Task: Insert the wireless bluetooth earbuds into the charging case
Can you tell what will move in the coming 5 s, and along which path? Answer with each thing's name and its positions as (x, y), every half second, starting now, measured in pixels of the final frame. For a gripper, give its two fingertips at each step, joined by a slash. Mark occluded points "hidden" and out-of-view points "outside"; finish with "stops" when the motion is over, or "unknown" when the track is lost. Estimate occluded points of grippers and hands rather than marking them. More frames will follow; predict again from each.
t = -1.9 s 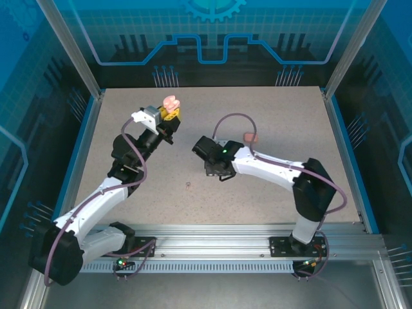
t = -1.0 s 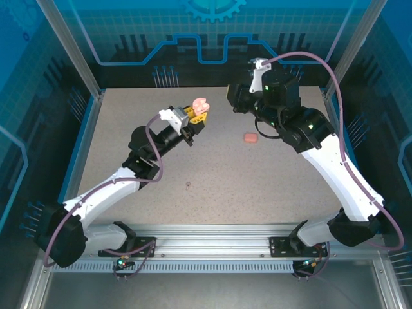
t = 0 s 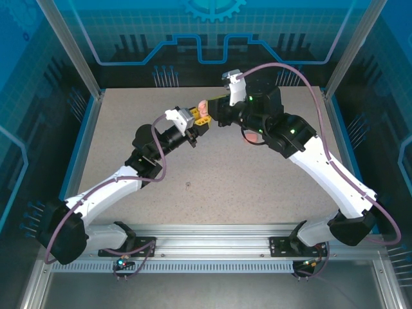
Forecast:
round pink charging case: (205, 109) (205, 110) (206, 110) (206, 111) (201, 106) (183, 97) (174, 94) (168, 94) (162, 94) stops
pink earbud: hidden hidden hidden (209, 111) (205, 106) (187, 96) (178, 94) (172, 93) (167, 93) stops
robot's left gripper: (207, 111)/(211, 115) (208, 112)/(211, 116) (208, 112)/(212, 116) (208, 113)/(212, 117) (203, 107)/(207, 111) (183, 97)/(187, 100) (171, 95)/(175, 98) (166, 96)/(170, 98) stops
robot's right gripper: (208, 102)/(212, 101) (210, 105)/(213, 104) (209, 108)/(212, 106) (207, 102)/(221, 97) (239, 107)/(255, 108) (212, 160)/(227, 163) (187, 174)/(199, 176) (184, 184)/(194, 186) (183, 184)/(192, 186) (185, 185)/(192, 186) (189, 185)/(191, 185)

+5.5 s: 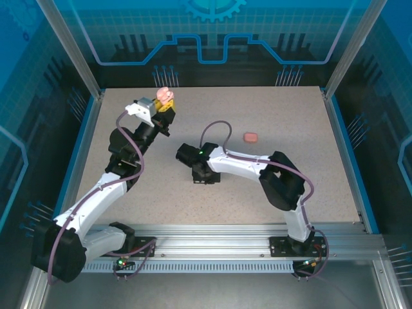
round pink charging case: (165, 97) (176, 106) (187, 115) (199, 115) (208, 109) (212, 107) (213, 109) (214, 109) (214, 110) (215, 111) hidden
pink earbud: (169, 95) (180, 104) (192, 114) (204, 114) hidden hidden hidden hidden hidden hidden hidden
robot's left gripper: (167, 98)/(171, 100) (176, 108)/(180, 110) (190, 119)/(193, 121) (199, 118)/(203, 121) (211, 110)/(215, 114) (215, 110)/(218, 115) stops
robot's right gripper: (206, 179)/(209, 179) (231, 167)/(233, 167) (237, 134)/(240, 134) (229, 105)/(232, 104) (220, 102)/(223, 100) (213, 105)/(215, 103) (213, 105)/(216, 104) (216, 105)/(218, 104) (214, 108)/(216, 107) (212, 112)/(216, 109) (208, 106)/(221, 96)

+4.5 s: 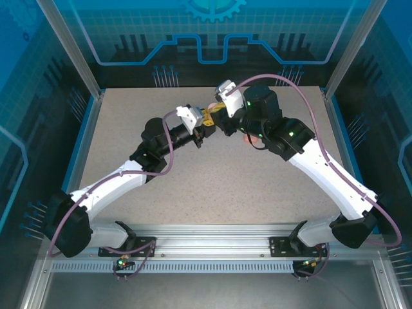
round pink charging case: (215, 111) hidden (215, 111) (217, 115) (221, 120) (221, 120) (227, 126) hidden hidden hidden (226, 142)
pink earbud: hidden hidden (219, 112) (221, 115) (225, 120) hidden hidden hidden hidden hidden hidden
pink earbud: hidden hidden (213, 113) (215, 117) (220, 122) hidden hidden hidden hidden hidden hidden
robot's left gripper: (216, 114)/(219, 118) (216, 113)/(219, 117) (215, 113)/(219, 117) (218, 117)/(221, 121) (222, 123)/(225, 126) (221, 121)/(224, 124) (223, 136)/(226, 137) (230, 133)/(234, 132) (230, 139)/(233, 138) (225, 146)/(231, 143) (205, 141)/(222, 134)
robot's right gripper: (212, 112)/(216, 109) (208, 105)/(221, 96) (228, 90)/(244, 86) (217, 93)/(231, 91) (223, 109)/(236, 107) (249, 121)/(263, 123) (257, 156)/(271, 159) (260, 158)/(274, 162) (261, 157)/(275, 160) (261, 155)/(275, 159) (261, 150)/(277, 154)

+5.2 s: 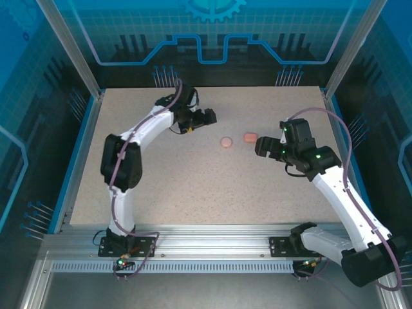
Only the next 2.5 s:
robot's left gripper: (194, 129)/(213, 123) (164, 118)/(187, 120) (132, 129)/(157, 131) (130, 147)/(153, 147) (135, 147)/(157, 148) (139, 144)/(160, 146)
robot's right gripper: (260, 145)/(282, 150) (268, 132)/(293, 137) (273, 138)/(298, 140) (285, 146)/(310, 151) (278, 145)/(302, 147) (269, 146)/(291, 144)

